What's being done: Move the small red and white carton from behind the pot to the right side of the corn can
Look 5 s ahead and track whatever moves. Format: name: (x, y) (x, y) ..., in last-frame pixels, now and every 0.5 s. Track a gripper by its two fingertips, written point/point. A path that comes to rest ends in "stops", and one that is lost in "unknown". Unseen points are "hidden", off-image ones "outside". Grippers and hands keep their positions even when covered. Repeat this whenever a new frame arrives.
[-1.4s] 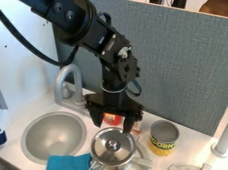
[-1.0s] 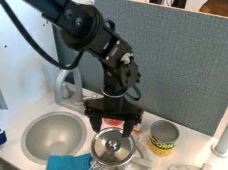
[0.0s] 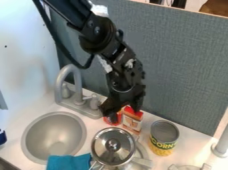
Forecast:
small red and white carton: (133, 120) (133, 120) (133, 120) (133, 118) (134, 115) (140, 114) (169, 119) (194, 136) (201, 142) (198, 141) (195, 144)
black robot gripper: (114, 122)/(136, 112) (119, 122)/(138, 111) (125, 122)/(139, 110) (128, 119)/(139, 109) (129, 115)/(138, 107) (135, 111)/(144, 106) (162, 112)/(176, 109) (187, 128)/(201, 127) (194, 135)/(210, 135) (191, 135)/(206, 135) (189, 137)/(203, 137)

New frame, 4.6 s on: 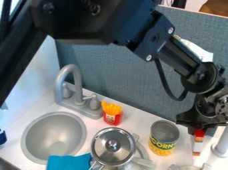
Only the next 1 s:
small red and white carton: (197, 141) (194, 144) (190, 144)
black robot gripper: (191, 135)/(206, 135) (188, 137)/(203, 138) (180, 139)/(203, 140)

